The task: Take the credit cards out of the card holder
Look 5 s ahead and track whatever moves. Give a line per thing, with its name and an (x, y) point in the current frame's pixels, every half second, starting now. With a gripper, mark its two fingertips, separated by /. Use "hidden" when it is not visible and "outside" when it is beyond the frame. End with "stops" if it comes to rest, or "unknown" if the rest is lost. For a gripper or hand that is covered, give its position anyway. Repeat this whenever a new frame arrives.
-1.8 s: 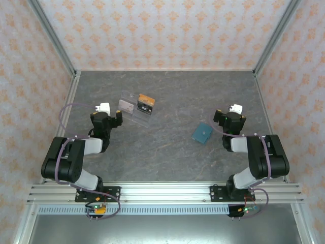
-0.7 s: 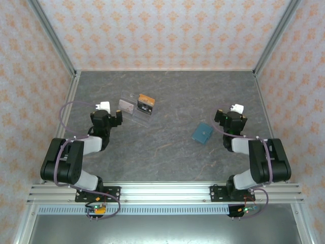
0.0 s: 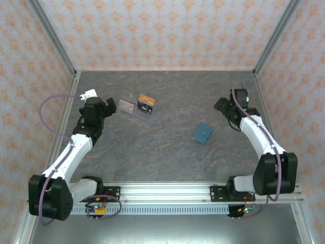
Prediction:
teal card holder: (203, 133) (202, 133) (192, 134) (177, 134) stops
robot's left gripper: (89, 106)/(108, 100) (95, 115)/(113, 108) (112, 116)/(128, 111) (130, 120)/(145, 116) (153, 133)/(163, 131) (164, 135)/(170, 134) (169, 137)/(173, 136) (172, 135)/(172, 135) stops
robot's right gripper: (220, 105)/(232, 114) (204, 127)/(214, 132) (194, 129)/(201, 132) (179, 129)/(187, 131) (184, 134)/(189, 136) (183, 135)/(187, 136) (183, 135)/(187, 136) (185, 133)/(191, 134) (179, 126)/(186, 129) (176, 130)/(182, 133) (179, 131)/(181, 131)

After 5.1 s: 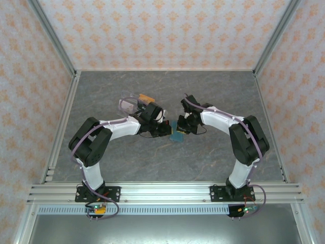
robot's left gripper: (171, 133)/(171, 133) (168, 134)/(171, 134) (160, 127)/(171, 124) (144, 118)/(160, 112) (135, 121)/(150, 113) (148, 124)/(160, 120) (170, 127)/(178, 125) (167, 130)/(177, 127) (169, 131)/(178, 129) (173, 131)/(179, 129) (174, 130)/(176, 129)
robot's right gripper: (180, 131)/(181, 131) (188, 134)/(191, 135) (186, 133)/(188, 134) (184, 125)/(184, 125) (176, 124)/(176, 124) (193, 128)/(194, 128) (198, 132)/(198, 132) (198, 133)/(198, 133) (198, 133)/(198, 133) (198, 133)/(198, 133) (193, 133)/(193, 133)

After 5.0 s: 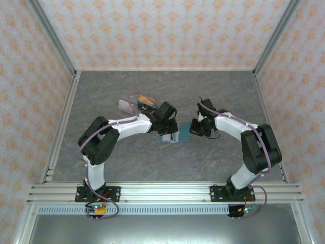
black credit card: hidden (176, 133) (176, 133) (176, 133) (176, 133) (176, 133) (176, 133) (176, 133) (176, 133) (173, 125) (169, 116)
robot's left gripper: (174, 130)/(176, 129) (173, 129)/(180, 128) (169, 128)/(176, 127) (169, 128)/(172, 127) (167, 132)/(170, 132) (168, 133)/(172, 131) (169, 133)/(174, 131) (169, 132)/(173, 131) (171, 132)/(173, 131) (168, 131)/(168, 131) (162, 120)/(162, 120)
robot's right gripper: (193, 133)/(193, 133) (190, 131)/(194, 133) (192, 127)/(196, 128) (182, 127)/(185, 127) (180, 135)/(183, 136) (180, 137)/(183, 137) (180, 136)/(183, 137) (181, 136)/(182, 136) (180, 136)/(182, 136) (181, 136)/(182, 136) (174, 123)/(181, 126)

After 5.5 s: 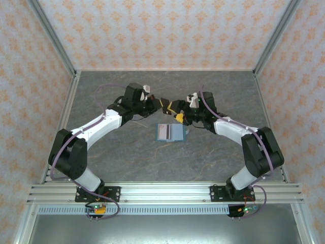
black credit card: (166, 106) (167, 102) (166, 100) (158, 101) (146, 104) (145, 105) (145, 107) (145, 107) (145, 107) (145, 107) hidden
robot's left gripper: (162, 106)/(162, 106) (163, 102)/(163, 102) (160, 105)/(162, 103) (126, 119)/(139, 109) (113, 128)/(128, 117) (113, 130)/(127, 119) (113, 131)/(128, 120) (114, 131)/(128, 120) (122, 128)/(136, 119) (140, 127)/(153, 122) (153, 128)/(159, 125)
robot's right gripper: (168, 108)/(174, 116) (168, 102)/(170, 107) (170, 105)/(170, 105) (161, 105)/(161, 105) (149, 106)/(149, 106) (149, 107)/(149, 107) (148, 108)/(150, 106) (148, 106)/(154, 101) (170, 117)/(180, 118) (168, 128)/(172, 130) (170, 129)/(171, 130)

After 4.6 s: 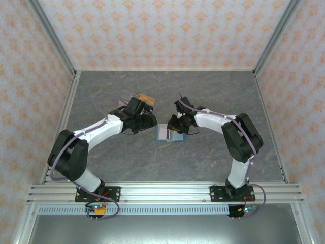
robot's left gripper: (143, 127)/(154, 123) (155, 128)/(160, 126) (159, 130)/(160, 130) (159, 130)/(159, 130) (160, 130)/(160, 130) (160, 130)/(160, 130) (160, 130)/(161, 130) (161, 131)/(162, 131) (162, 132)/(163, 132) (163, 132)/(164, 132) (159, 132)/(161, 131)

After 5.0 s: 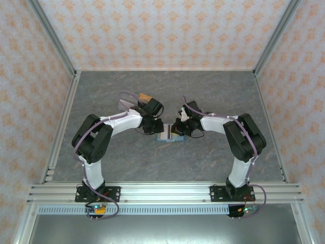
pale pink credit card: (166, 132) (167, 132) (169, 132) (170, 132) (172, 131) (174, 125) (174, 115) (172, 109) (172, 109) (171, 110) (171, 112)
robot's left gripper: (159, 132)/(161, 131) (161, 131)/(162, 131) (161, 132)/(162, 132) (162, 132)/(162, 132) (161, 132)/(162, 131) (158, 131)/(164, 129) (155, 120)/(165, 114) (162, 115)/(167, 111) (160, 113)/(164, 109) (163, 113)/(168, 109) (167, 110)/(168, 110)
robot's right gripper: (171, 132)/(171, 132) (172, 133)/(172, 133) (175, 132)/(175, 132) (172, 131)/(175, 133) (173, 132)/(173, 132) (180, 126)/(180, 126) (179, 113)/(179, 113) (177, 109)/(177, 109) (176, 112)/(176, 112) stops

